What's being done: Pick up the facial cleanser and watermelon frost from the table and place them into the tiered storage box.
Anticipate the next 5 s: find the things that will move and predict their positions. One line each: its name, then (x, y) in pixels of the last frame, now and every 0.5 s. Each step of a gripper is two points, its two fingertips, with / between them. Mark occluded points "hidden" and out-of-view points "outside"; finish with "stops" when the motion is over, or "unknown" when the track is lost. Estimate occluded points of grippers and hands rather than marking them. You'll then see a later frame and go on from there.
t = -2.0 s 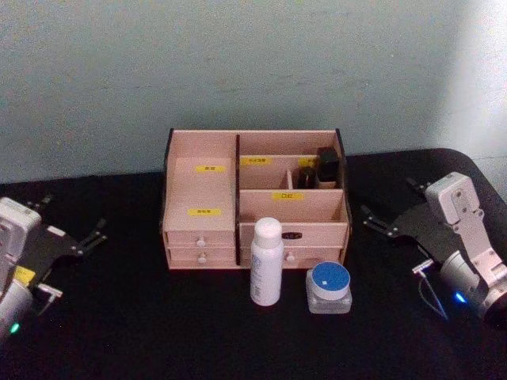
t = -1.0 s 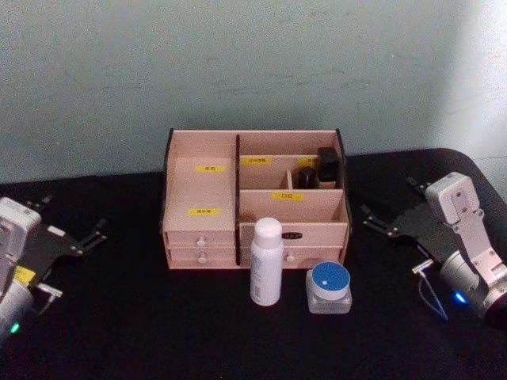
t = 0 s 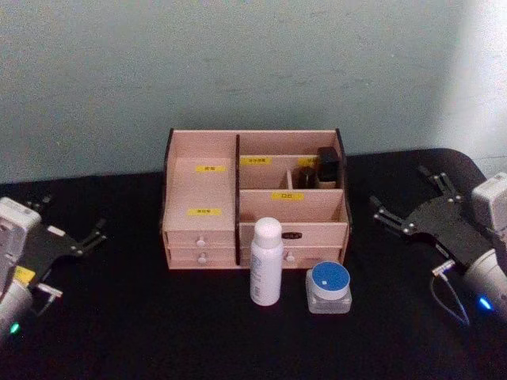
white spray bottle: (267, 262) (267, 262) (267, 262) (267, 262) (267, 262) (267, 262) (267, 262) (267, 262) (267, 262) (268, 259) (270, 241)
robot's right gripper: (375, 200)/(420, 171) (339, 241)/(375, 201) (306, 282)/(333, 237) (281, 284)/(308, 241) (264, 275)/(291, 235) (251, 272)/(279, 235) (250, 272)/(278, 237) (250, 272)/(278, 236) (253, 266)/(273, 241) (255, 264)/(271, 243) (256, 248)/(273, 225)

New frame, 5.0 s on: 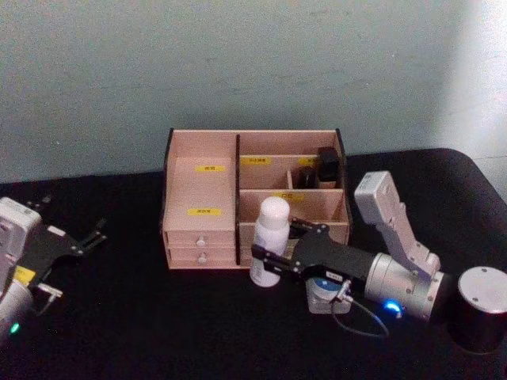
white spray bottle: (270, 241) (272, 175) (274, 140) (271, 144) (272, 157) (273, 162) (270, 167) stops
robot's right gripper: (256, 248)/(273, 225) (258, 180)/(277, 160) (260, 141)/(282, 126) (257, 145)/(279, 131) (259, 158)/(280, 143) (260, 164)/(281, 149) (257, 166)/(285, 146) (253, 168)/(289, 143) (262, 160)/(298, 133) (296, 192)/(330, 159) (320, 242)/(351, 206)

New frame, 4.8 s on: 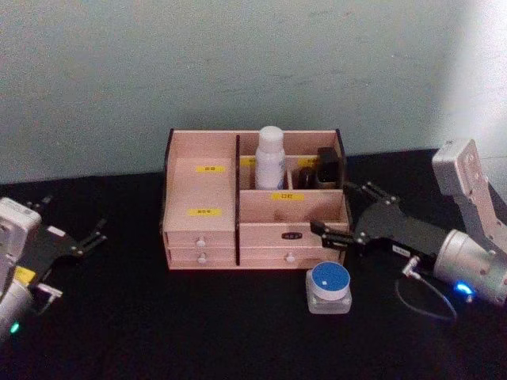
robot's right gripper: (314, 223)/(346, 187) (318, 266)/(347, 229) (316, 284)/(343, 248) (316, 292)/(343, 256) (315, 295)/(342, 260) (314, 296)/(341, 261) (312, 295)/(340, 261) (313, 295)/(340, 261) (314, 292)/(338, 263) stops

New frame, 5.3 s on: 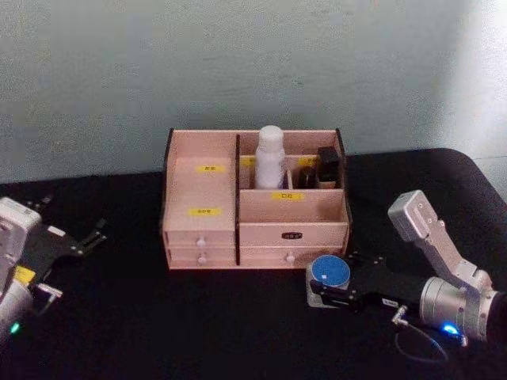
clear jar with blue lid: (328, 282) (309, 261) (277, 235) (243, 210) (219, 194) (215, 193) (211, 192) (208, 191) stops
robot's right gripper: (315, 283)/(335, 259) (300, 266)/(320, 239) (263, 237)/(283, 210) (227, 212)/(247, 185) (200, 195)/(221, 170) (188, 187)/(211, 164) (191, 190)/(214, 169) (193, 190)/(216, 170) (191, 193)/(218, 168) (190, 191)/(222, 162) (219, 187)/(251, 154)

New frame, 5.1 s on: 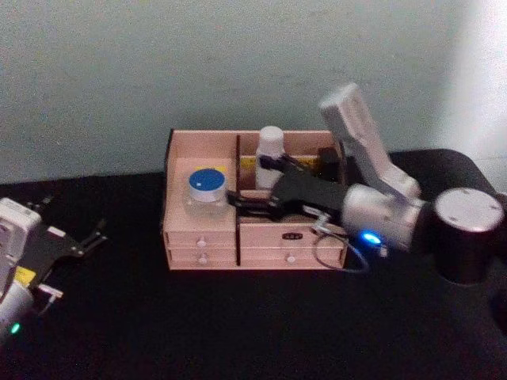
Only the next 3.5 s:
robot's right gripper: (231, 195)/(263, 160) (325, 196)/(363, 168) (396, 175)/(445, 159) (390, 201)/(436, 183) stops

